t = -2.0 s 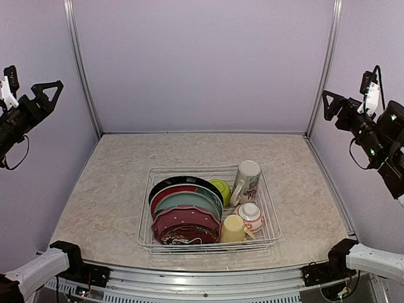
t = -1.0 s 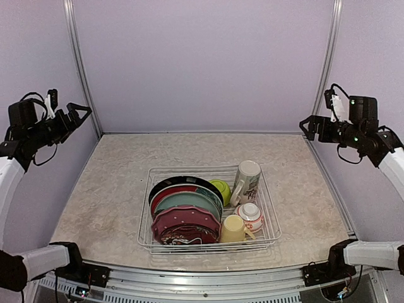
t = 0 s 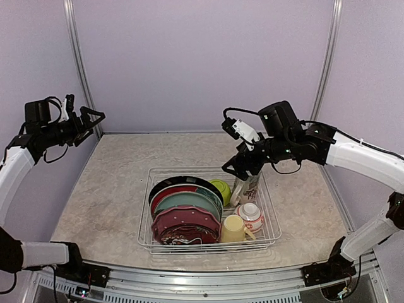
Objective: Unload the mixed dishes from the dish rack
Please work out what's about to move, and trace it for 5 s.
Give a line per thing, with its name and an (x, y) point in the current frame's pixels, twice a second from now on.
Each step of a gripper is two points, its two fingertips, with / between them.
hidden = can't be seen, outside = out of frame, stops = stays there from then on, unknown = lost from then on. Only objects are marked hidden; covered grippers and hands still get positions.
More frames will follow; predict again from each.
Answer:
black-rimmed cream plate: (186, 203) (186, 203) (186, 203) (186, 202) (186, 201) (187, 196) (191, 187) (197, 176) (202, 155) (232, 133) (279, 124)
robot's left gripper: (93, 129)/(104, 116) (95, 130)/(106, 116) (97, 131)/(109, 117) (99, 131)/(110, 118) (100, 131)/(111, 118) (102, 132)/(113, 119) stops
robot's right gripper: (223, 169)/(237, 150) (209, 181)/(214, 165) (206, 186)/(207, 179) (202, 193)/(202, 188) (200, 190)/(201, 186) (200, 188)/(201, 184) (204, 170)/(204, 168) (207, 160)/(208, 160) (212, 133)/(212, 132) (245, 121)/(246, 121) (301, 129)/(301, 130)

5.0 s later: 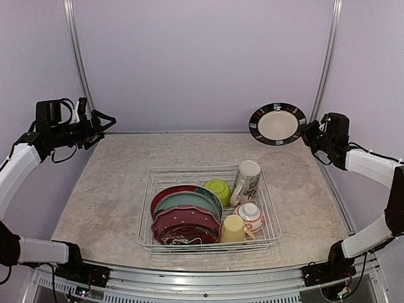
black-rimmed cream plate: (278, 124) (295, 138) (292, 151) (287, 150) stops
robot's left gripper: (104, 134)/(115, 121) (108, 134)/(118, 121) (108, 134)/(118, 121) (108, 134)/(118, 121) (109, 135)/(118, 121) (108, 134)/(118, 120) (117, 136)/(126, 124) (120, 138)/(130, 126) (123, 138)/(135, 126) (120, 111)/(135, 101) (121, 123)/(136, 115)
robot's right gripper: (298, 128)/(298, 129) (312, 146)/(313, 146) (308, 159)/(308, 159) (302, 157)/(302, 158) (300, 151)/(306, 164) (300, 151)/(317, 164) (273, 144)/(295, 147) (208, 162)/(226, 148) (205, 182)/(214, 165) (205, 188)/(210, 173) (199, 191)/(203, 181)

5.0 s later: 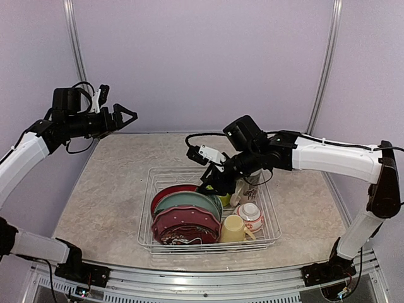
red plate with teal flower: (187, 210) (187, 209) (187, 208) (187, 205) (189, 187) (191, 167) (223, 125) (261, 115) (293, 119) (292, 136) (290, 147)
robot's left gripper: (121, 124)/(136, 116) (121, 124)/(136, 116) (122, 125)/(136, 117) (124, 128)/(139, 119) (124, 128)/(138, 119) (122, 128)/(136, 118) (121, 129)/(134, 118) (125, 130)/(137, 117) (126, 130)/(138, 117) (127, 131)/(138, 118) (128, 133)/(140, 120)
robot's right gripper: (199, 191)/(202, 181) (196, 194)/(198, 185) (194, 195)/(195, 192) (195, 193)/(195, 190) (200, 177)/(201, 176) (204, 152)/(205, 151) (242, 117)/(243, 117) (278, 115)/(279, 116) (308, 126)/(308, 127) (304, 144)/(304, 145) (300, 154)/(300, 155)

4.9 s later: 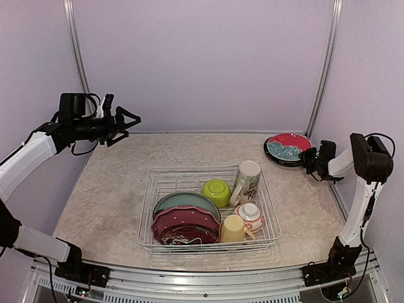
pale green flower plate: (187, 216) (187, 216) (187, 216) (187, 216) (187, 216) (187, 216) (187, 216) (187, 216) (187, 216) (187, 215) (192, 208)
robot's right gripper: (300, 154)/(300, 155) (299, 150)/(299, 156) (298, 143)/(306, 161) (299, 147)/(315, 160) (283, 164)/(302, 168) (233, 167)/(250, 153) (202, 194)/(211, 178) (197, 204)/(201, 192) (192, 207)/(194, 201) (195, 201)/(195, 199) (201, 195)/(201, 193)

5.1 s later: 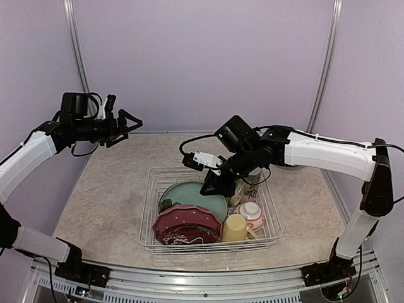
pale green flower plate: (193, 206) (206, 173) (214, 165) (231, 143) (254, 111) (278, 112) (289, 132) (289, 140) (288, 145) (288, 147) (289, 148)
robot's right gripper: (202, 191)/(203, 190) (219, 160)/(219, 159) (232, 155)/(233, 155) (243, 142)/(244, 143) (266, 114)/(267, 116) (295, 122)/(295, 123) (300, 141)/(300, 142) (300, 146)/(301, 147) (299, 151)/(299, 153) (298, 151)/(299, 153) (299, 147)/(303, 158)

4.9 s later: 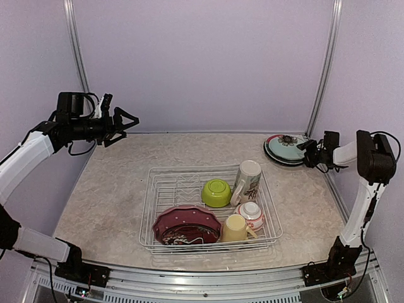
robot's right gripper: (298, 146)/(302, 157) (300, 150)/(310, 163) (296, 158)/(313, 168) (293, 162)/(313, 168) (245, 168)/(266, 158) (199, 205)/(209, 182) (205, 196)/(216, 169) (196, 212)/(198, 192) (194, 219)/(194, 210) (194, 218)/(194, 213) (195, 214)/(195, 208)

